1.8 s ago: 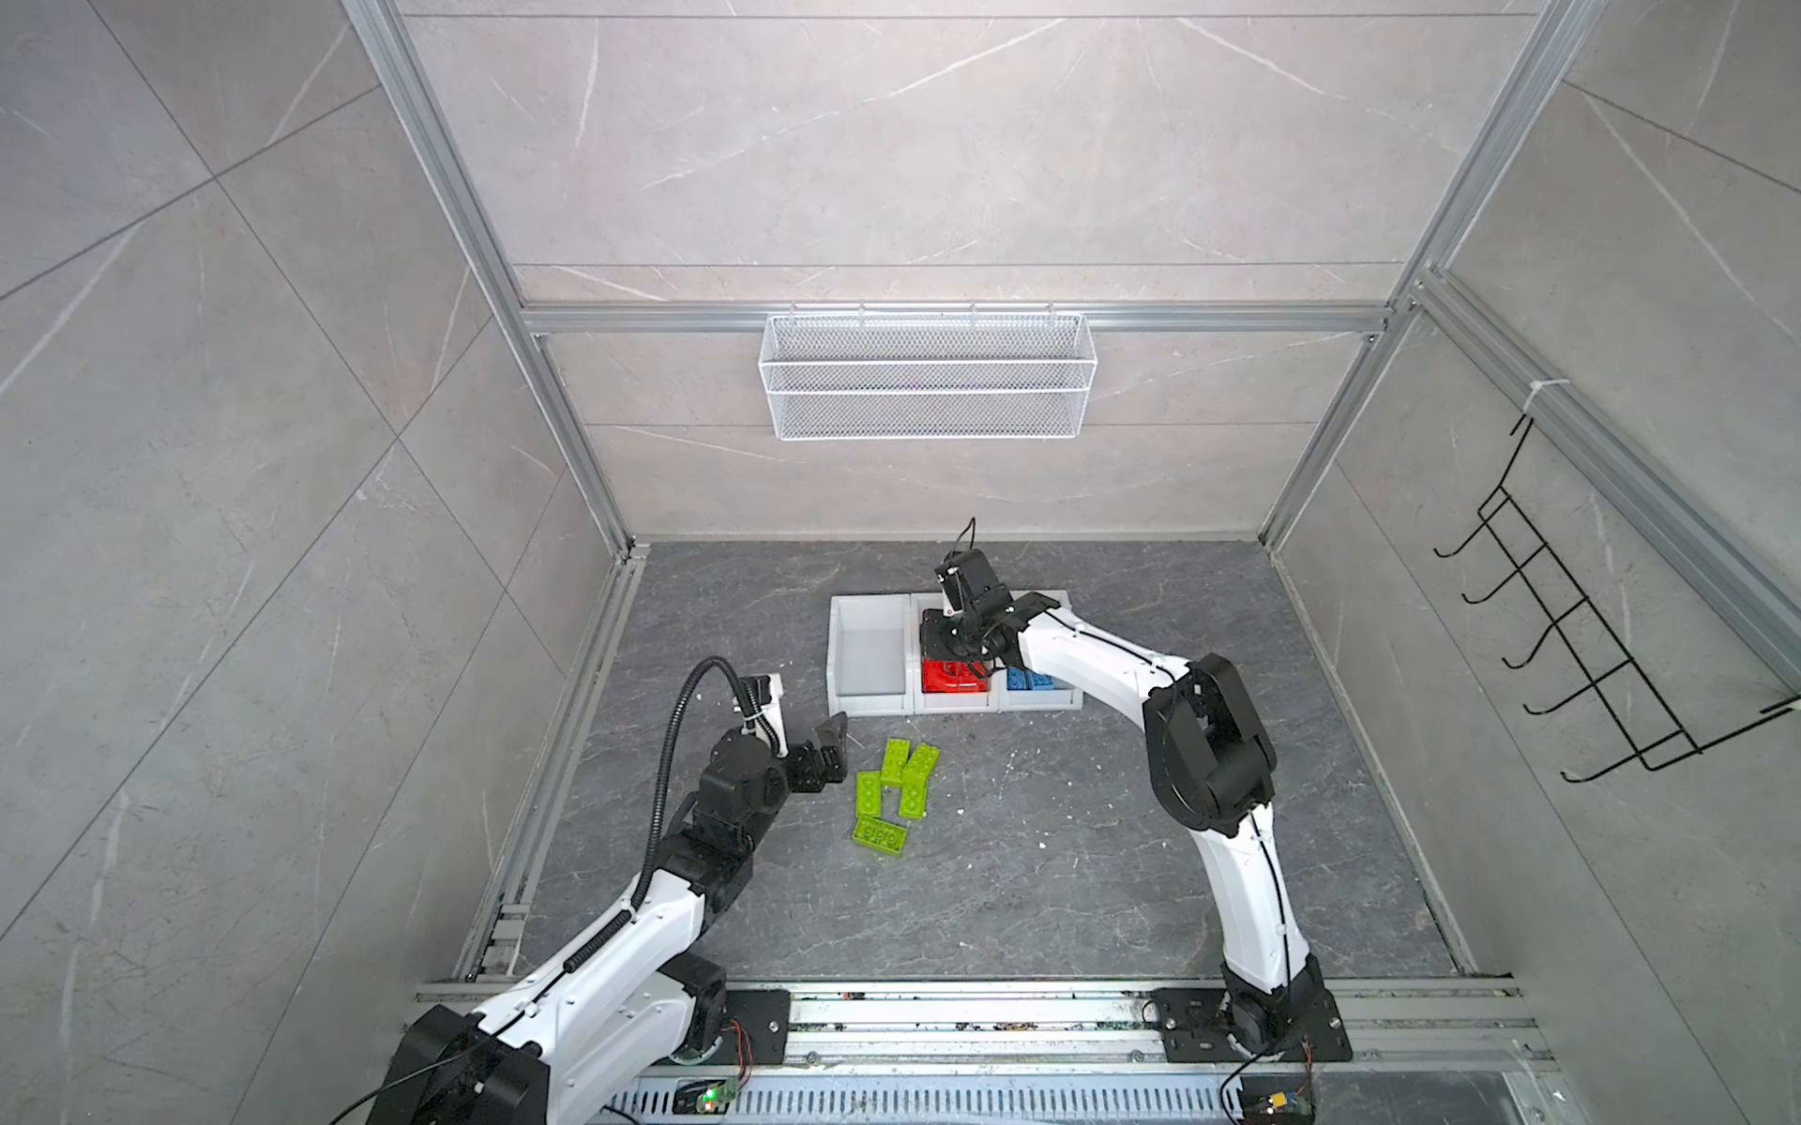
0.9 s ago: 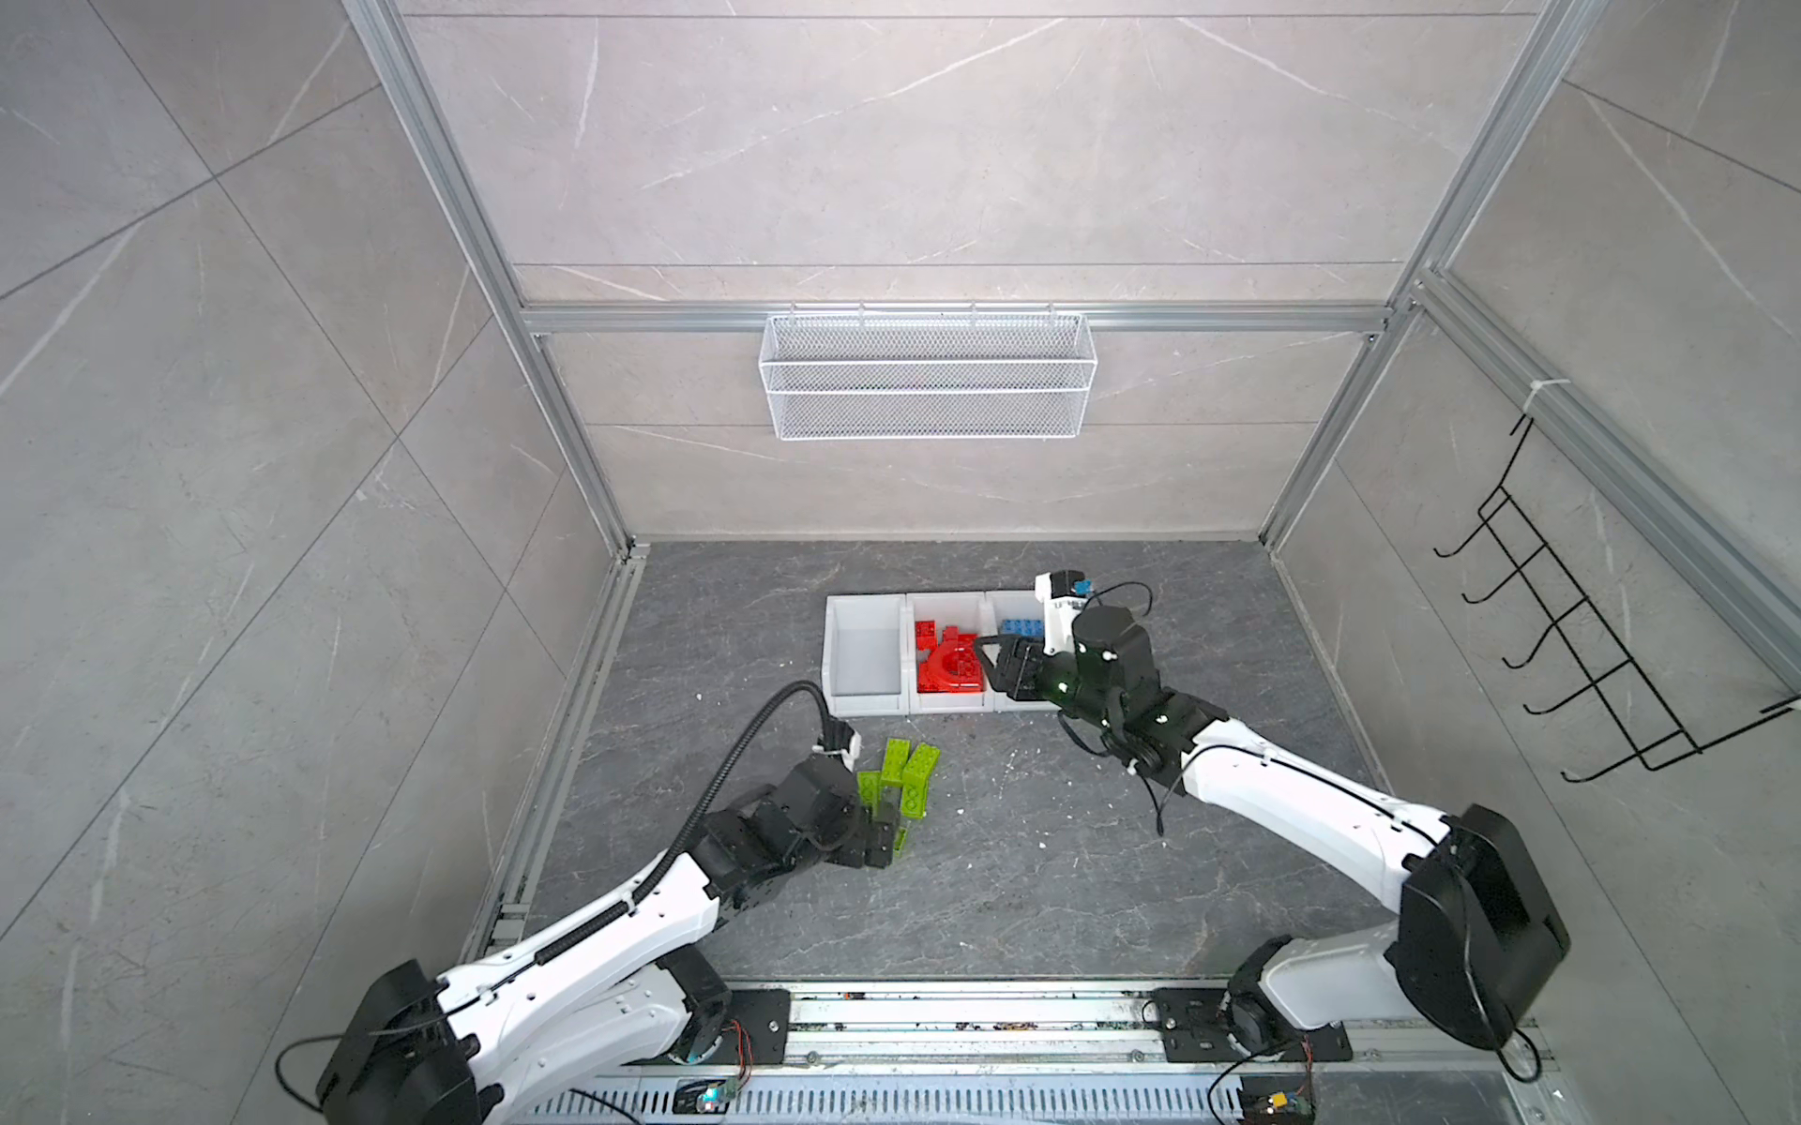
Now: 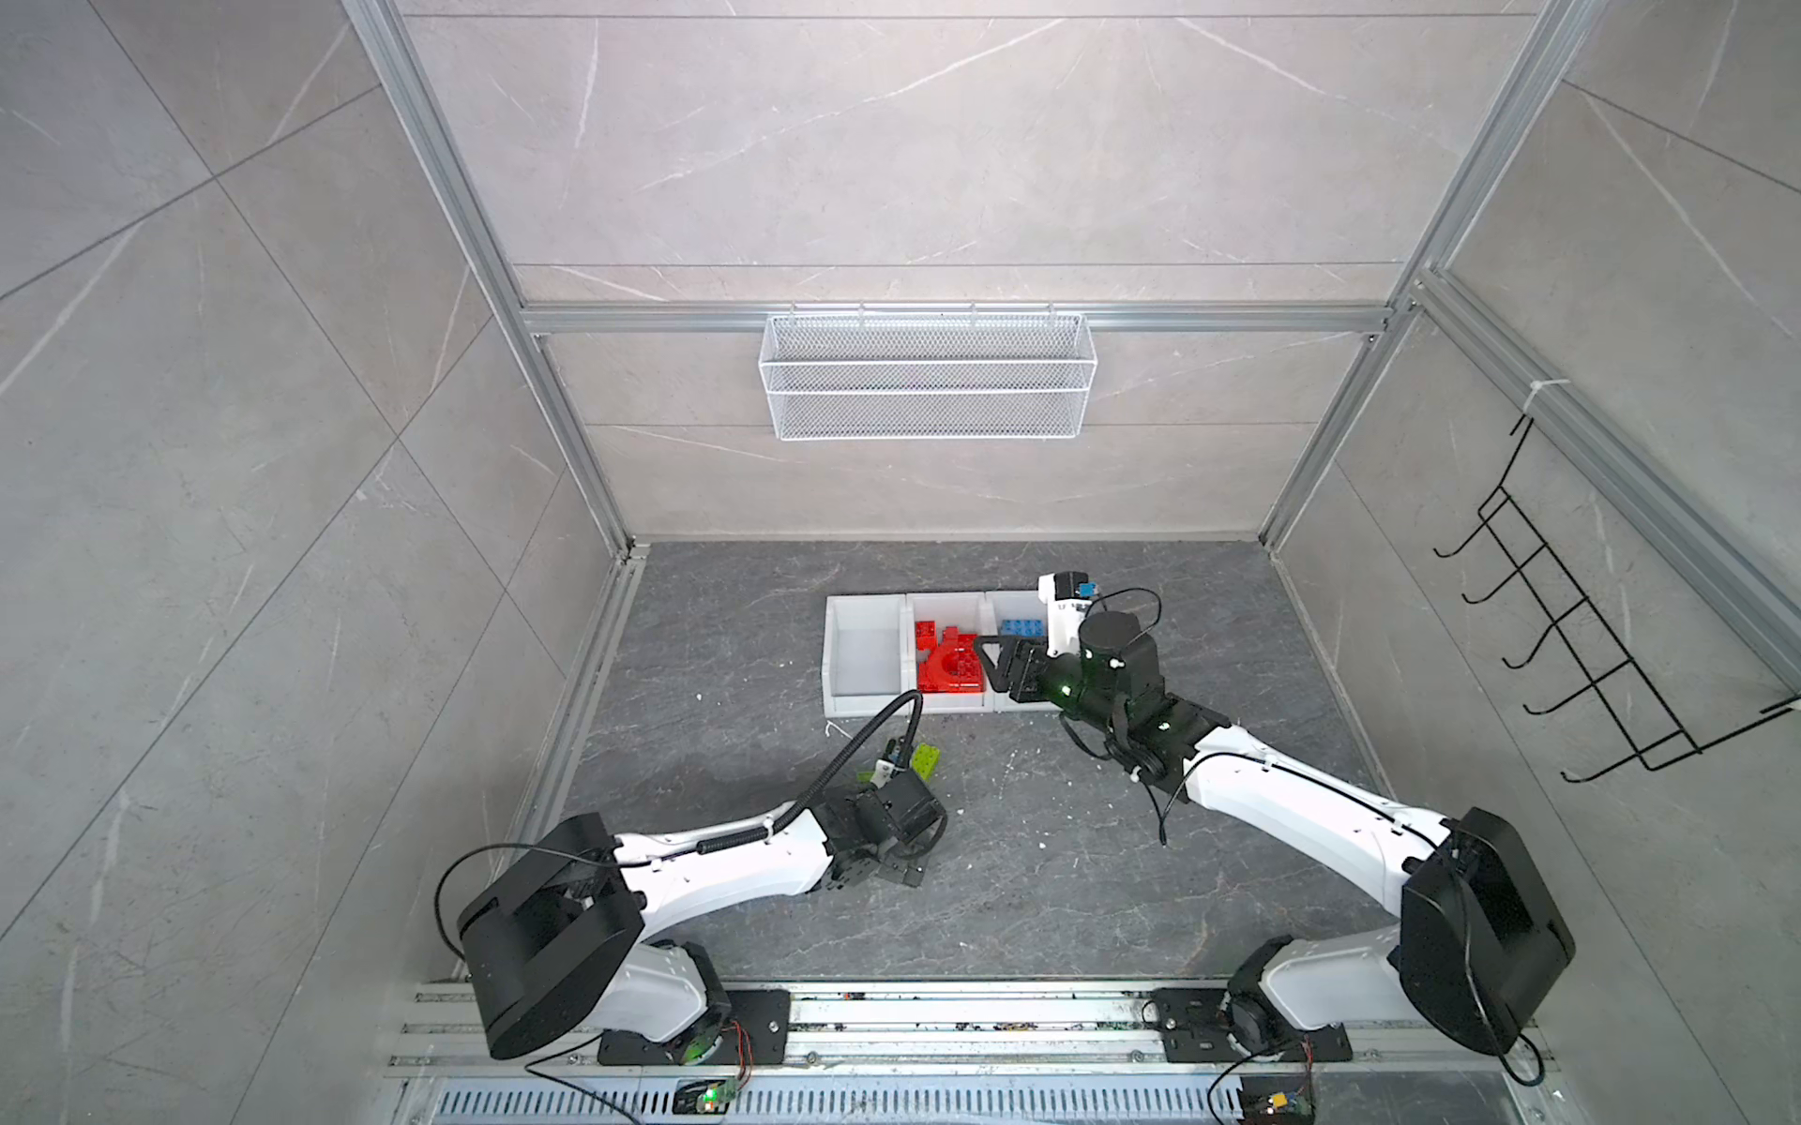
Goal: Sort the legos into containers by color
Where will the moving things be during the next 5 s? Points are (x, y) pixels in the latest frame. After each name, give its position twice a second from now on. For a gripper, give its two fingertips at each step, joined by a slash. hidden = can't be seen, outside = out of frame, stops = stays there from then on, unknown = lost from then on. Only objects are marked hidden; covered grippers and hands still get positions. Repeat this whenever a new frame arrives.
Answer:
left gripper: (917, 880)/(884, 872) (920, 875)/(889, 866) (915, 875)/(889, 863) (899, 800)/(875, 793) (895, 728)/(872, 726) (895, 675)/(872, 672) (900, 686)/(864, 681) (909, 731)/(875, 726) (892, 830)/(855, 822) stops
right gripper: (993, 683)/(979, 641) (996, 686)/(982, 641) (999, 686)/(985, 644) (1013, 693)/(999, 647) (1030, 703)/(1016, 652) (1053, 683)/(1100, 667) (1072, 672)/(1129, 655) (1058, 667)/(1117, 647) stops

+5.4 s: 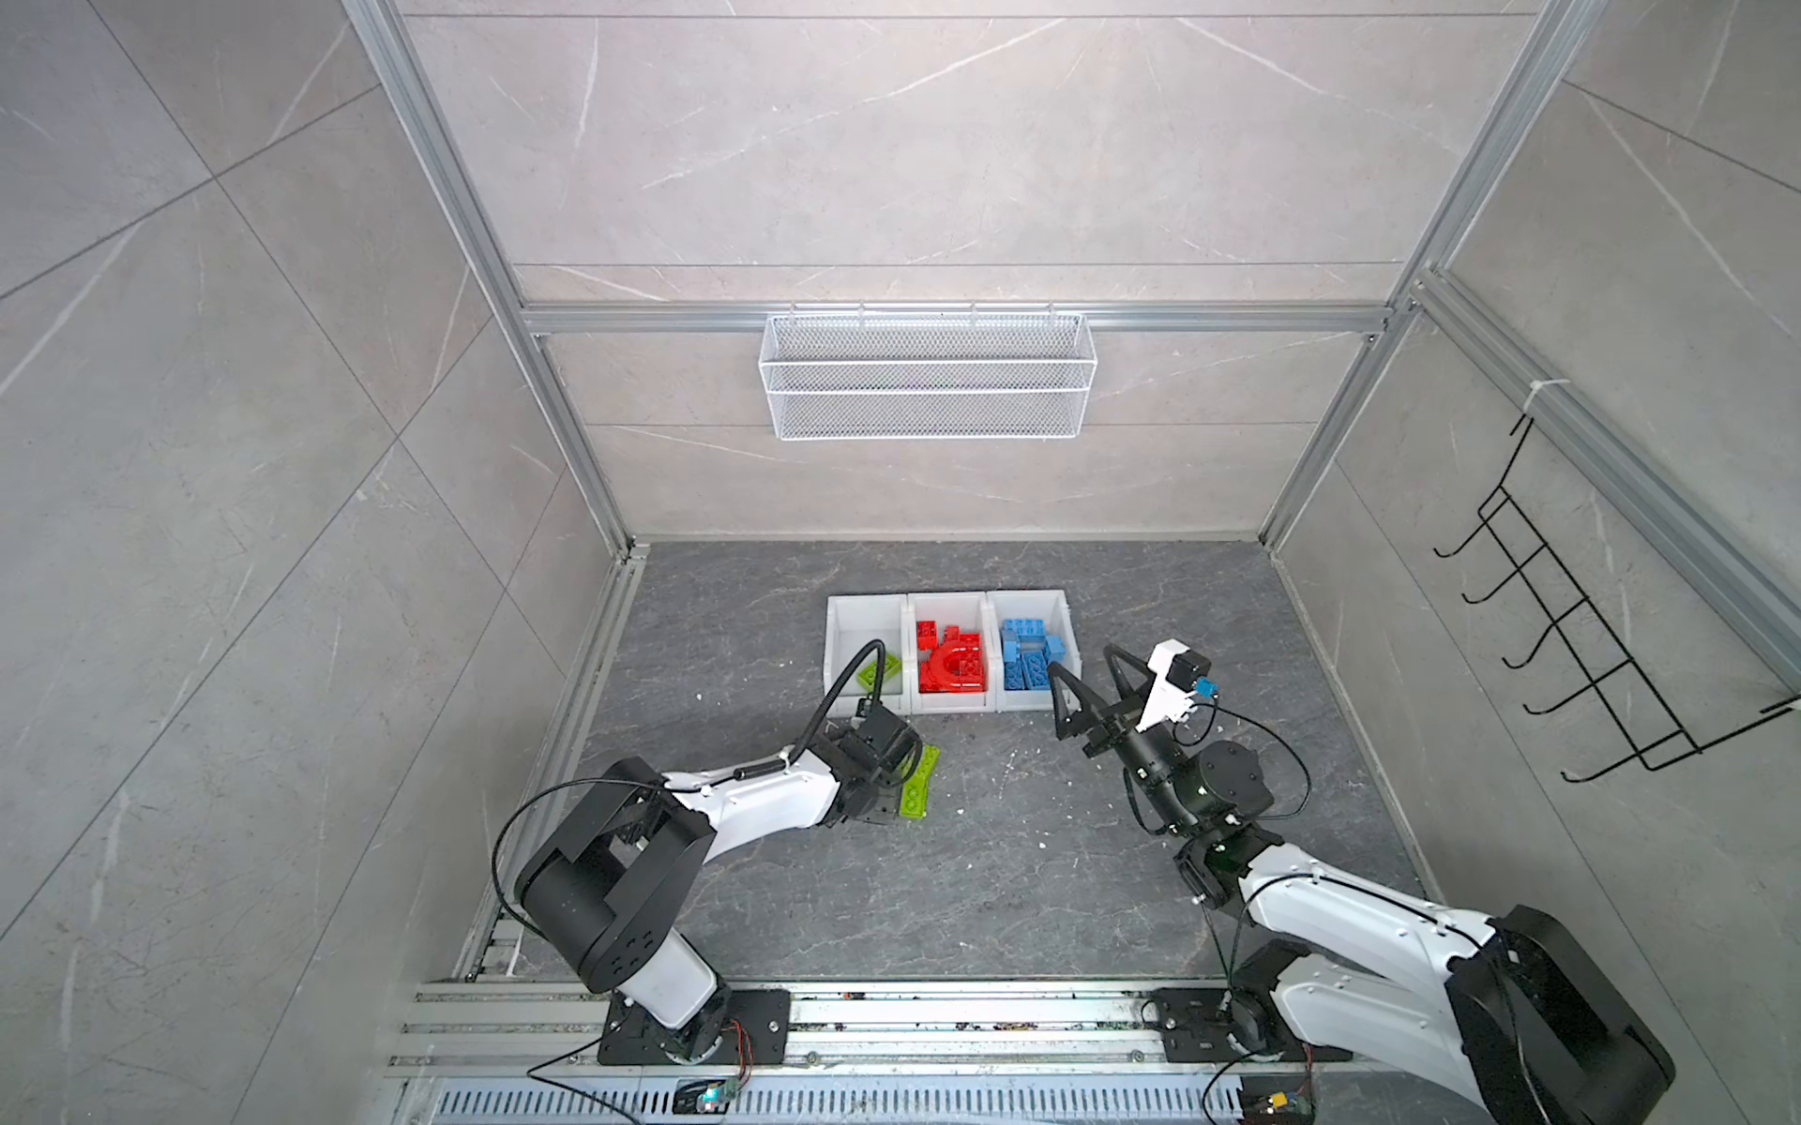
green lego brick: hidden hidden (861, 793) hidden hidden hidden hidden hidden hidden hidden (872, 664)
left gripper: (889, 821)/(864, 816) (889, 785)/(865, 781) (889, 750)/(867, 747) (883, 791)/(852, 785) (879, 826)/(844, 817) (881, 823)/(851, 815) (882, 809)/(859, 801) (888, 745)/(864, 740) (894, 682)/(869, 679) (895, 675)/(862, 668) (927, 742)/(892, 730)

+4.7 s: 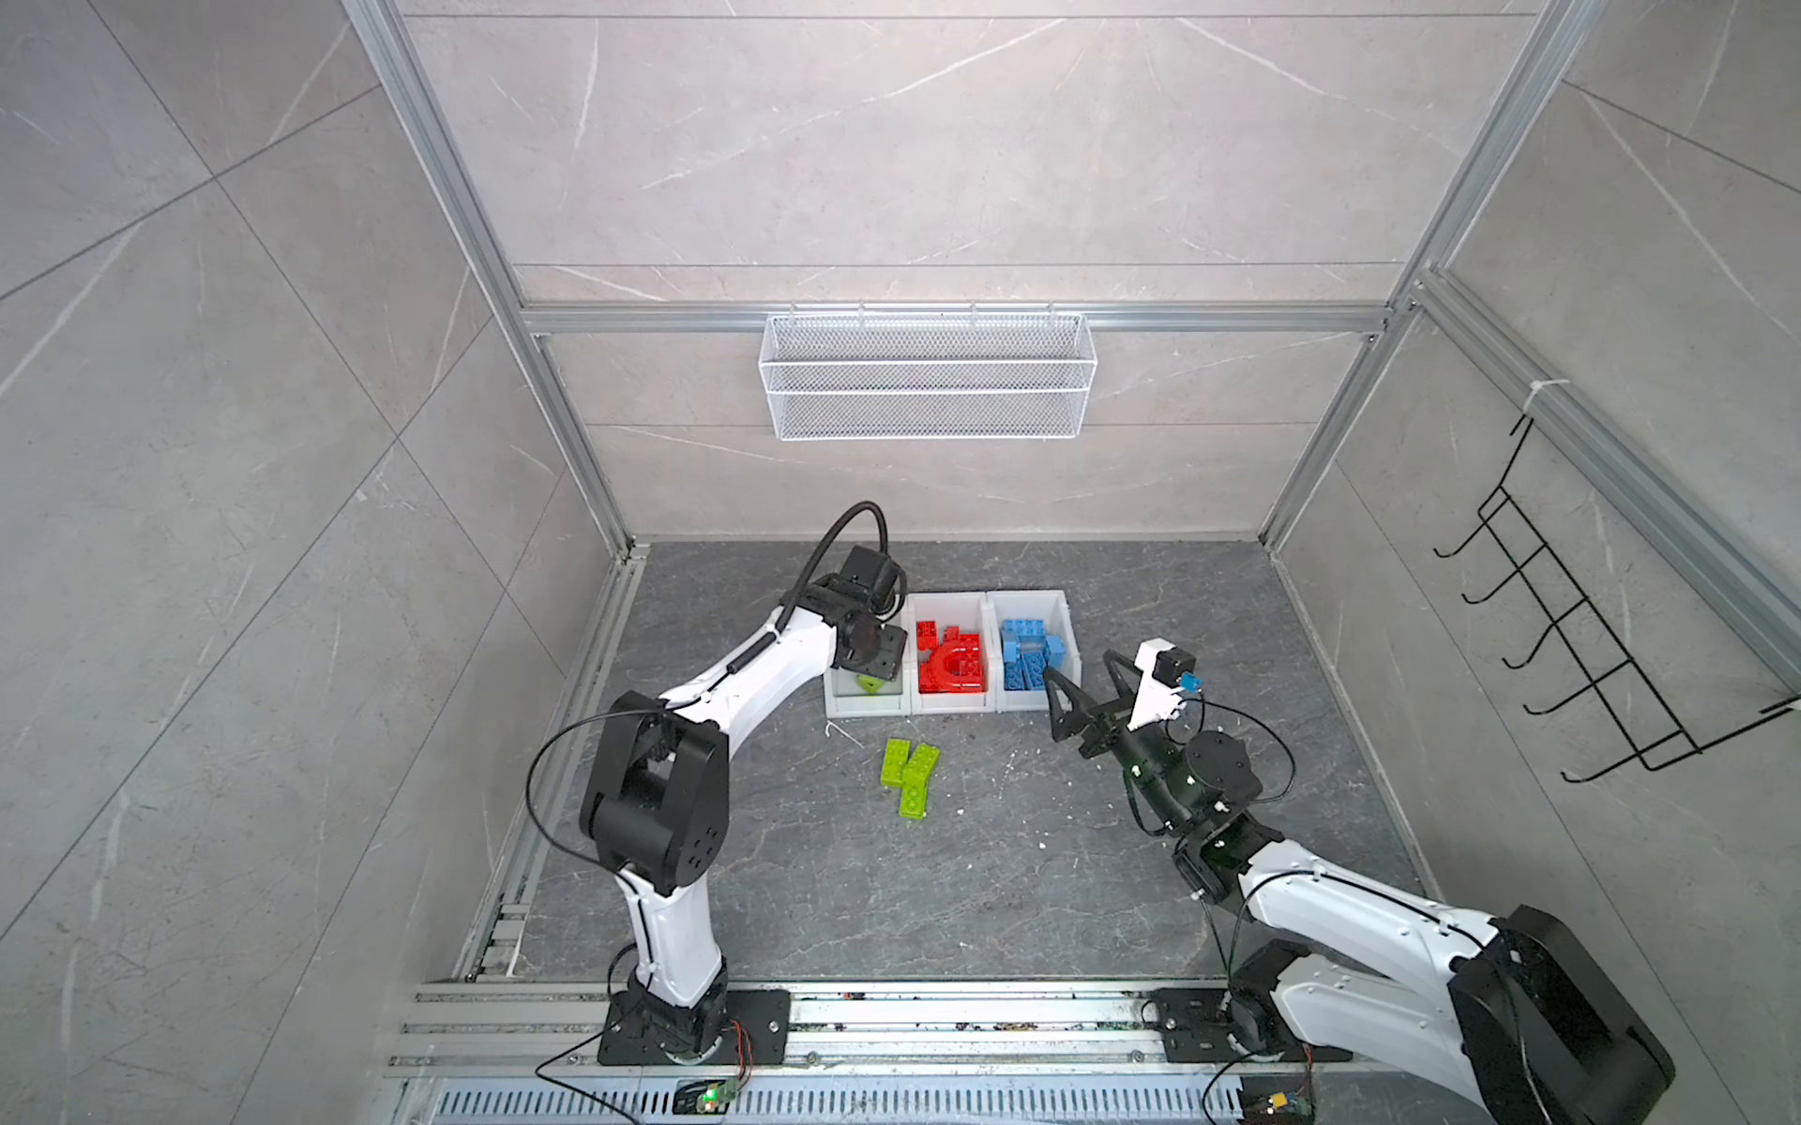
left gripper: (895, 678)/(858, 669) (948, 785)/(915, 771) (943, 793)/(909, 779) (943, 793)/(915, 782) (948, 792)/(919, 779) (954, 790)/(923, 776) (949, 788)/(925, 776) (946, 783)/(924, 774) (907, 739)/(885, 735) (875, 688)/(853, 686) (880, 680)/(857, 677)

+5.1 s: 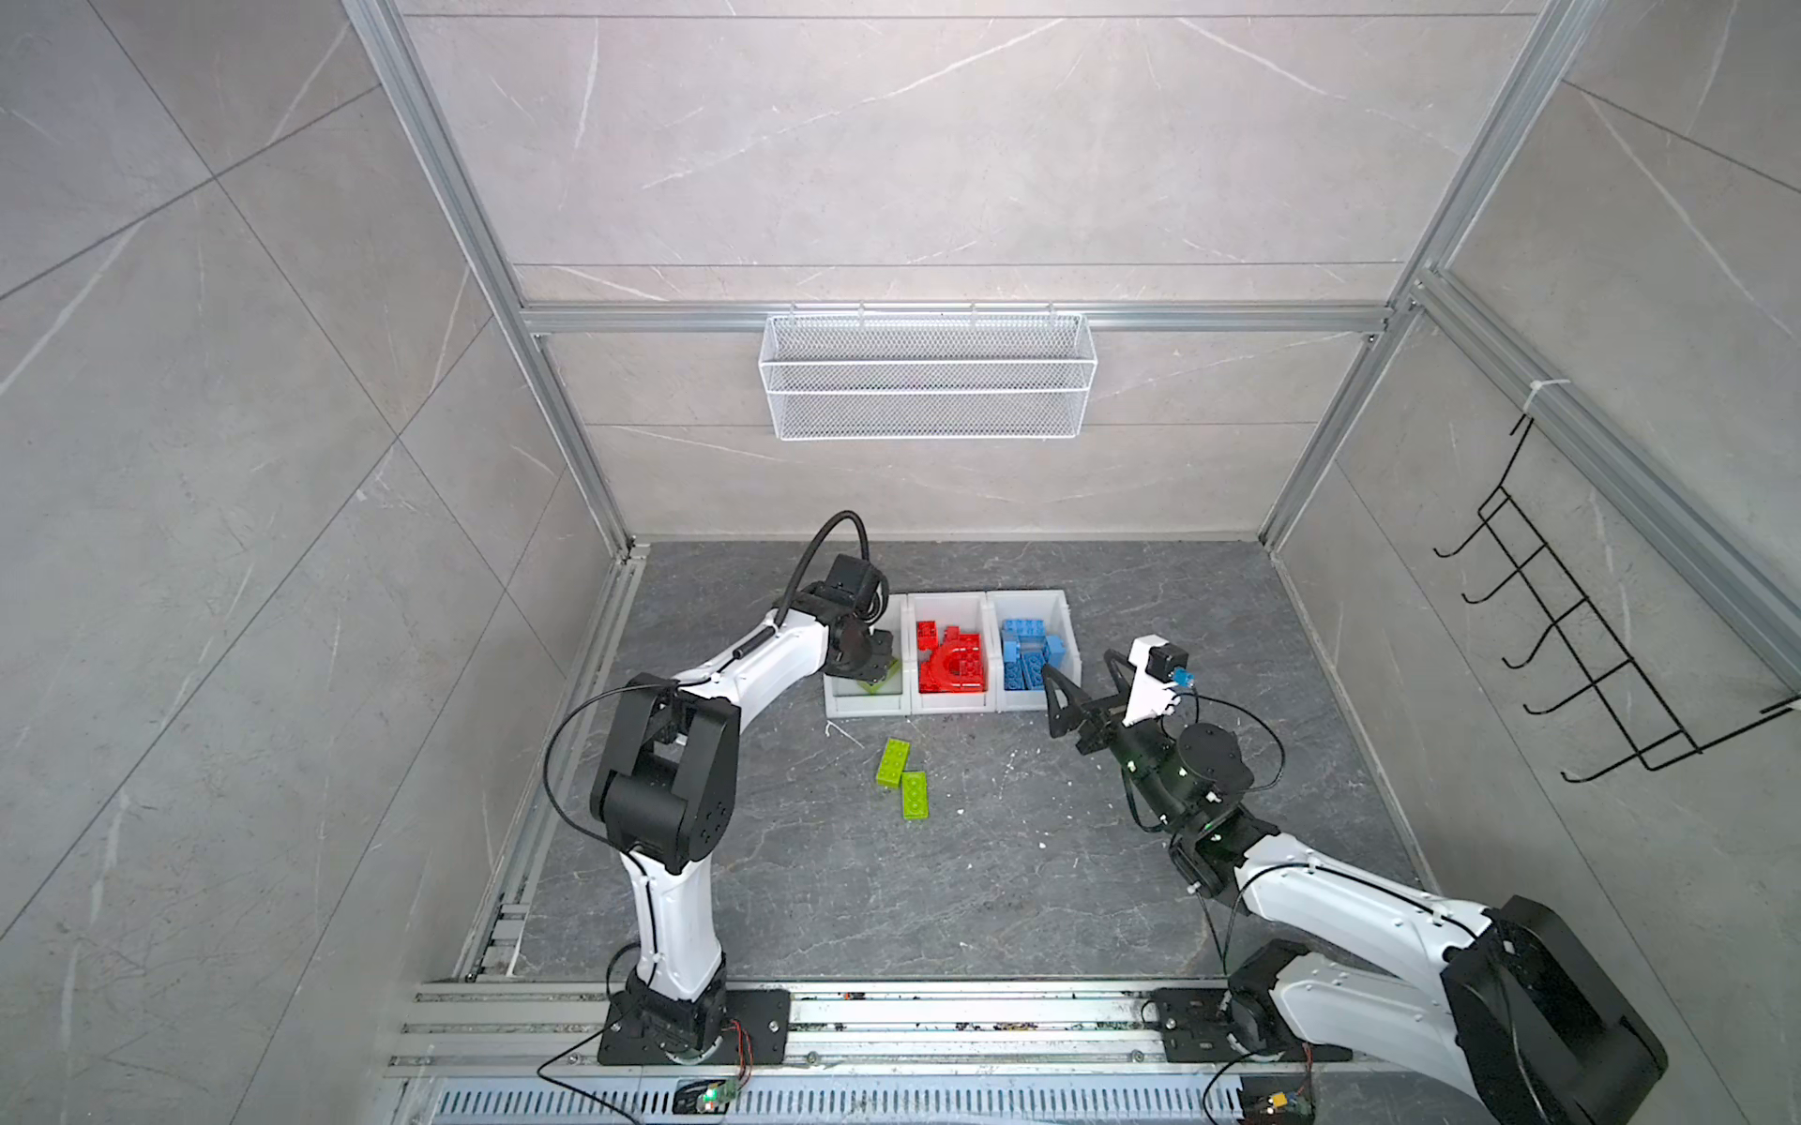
left gripper: (881, 678)/(858, 675) (887, 676)/(857, 672) (898, 709)/(864, 703) (911, 771)/(877, 762) (917, 776)/(882, 767) (916, 771)/(881, 762) (913, 772)/(883, 763) (908, 770)/(883, 762) (892, 735)/(868, 727) (876, 676)/(854, 670) (879, 654)/(853, 650)

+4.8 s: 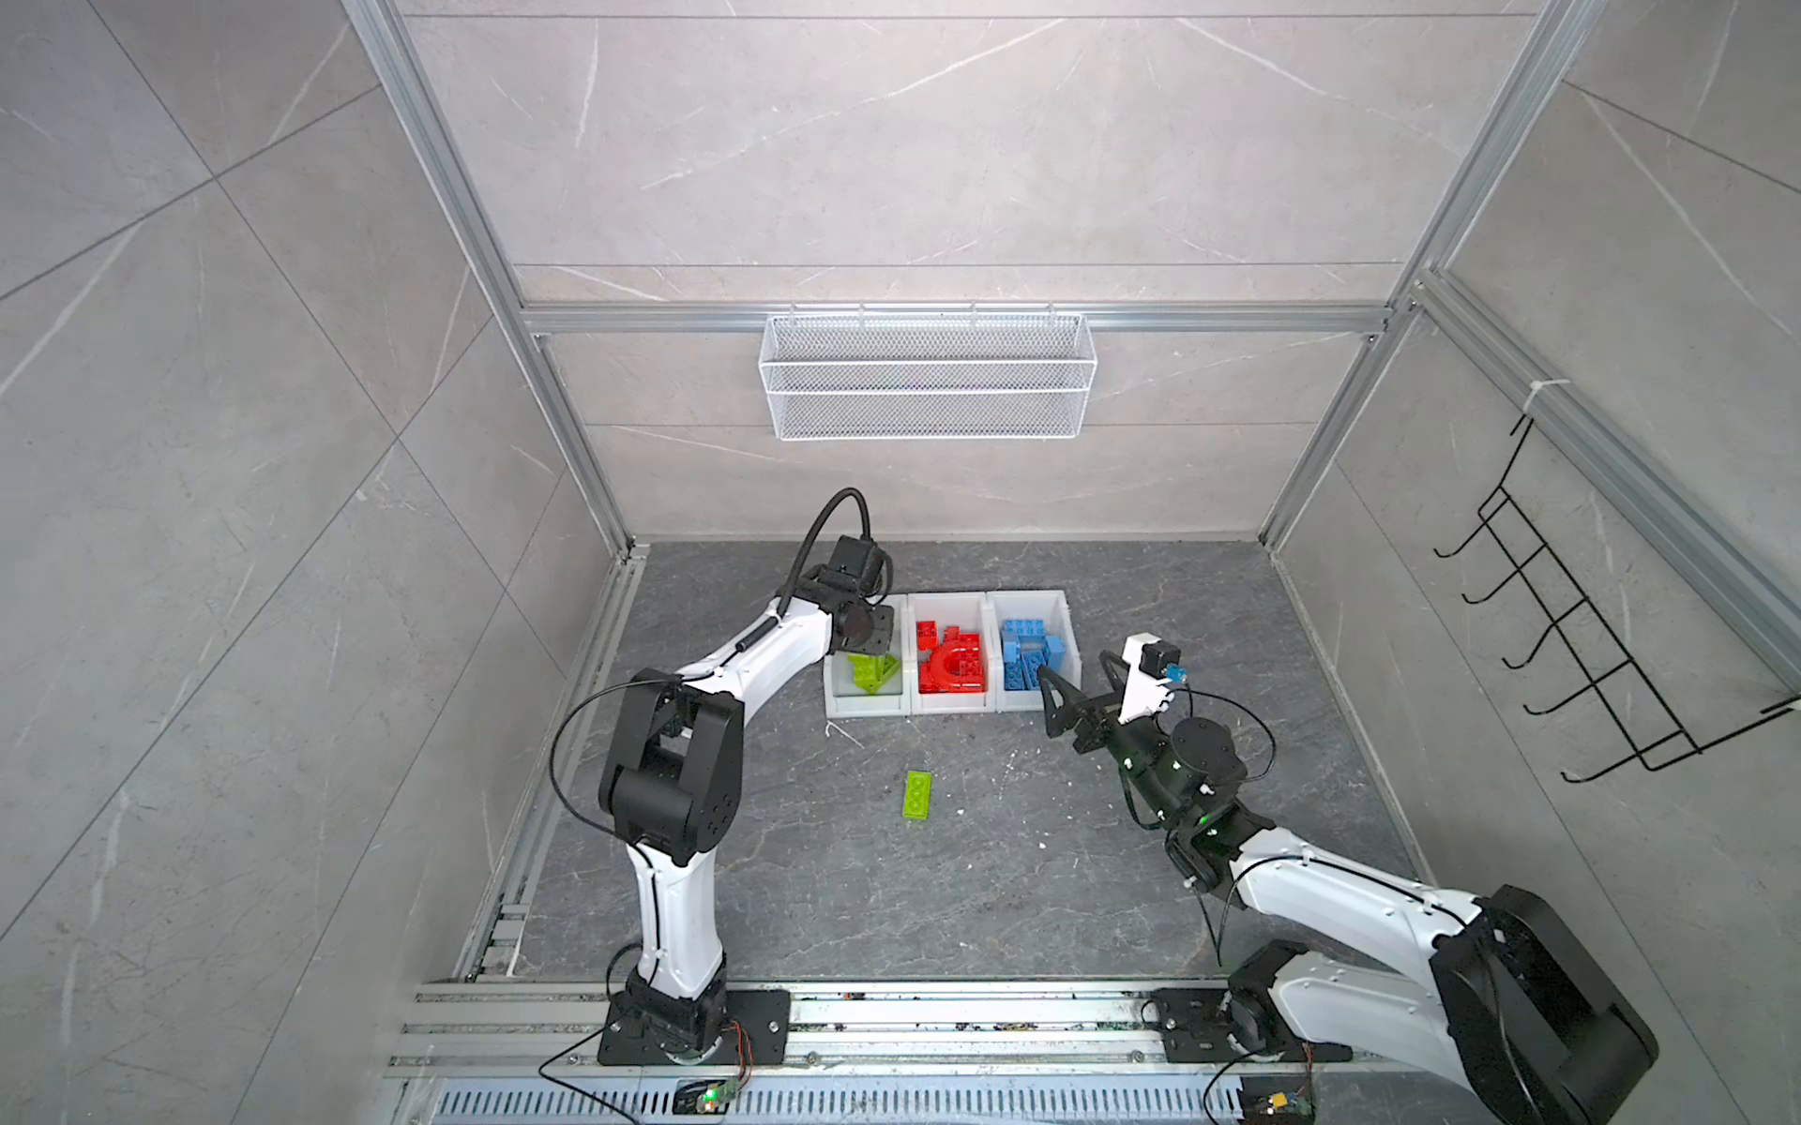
green lego brick: (917, 796) (917, 796) (917, 796) (917, 796) (917, 796) hidden hidden hidden hidden (890, 670) (892, 672)
left gripper: (878, 655)/(855, 650) (880, 653)/(849, 650) (917, 722)/(883, 715) (949, 795)/(913, 785) (955, 819)/(919, 808) (944, 820)/(911, 812) (929, 799)/(906, 794) (917, 745)/(893, 740) (905, 691)/(880, 687) (897, 659)/(865, 656) (876, 668)/(844, 671)

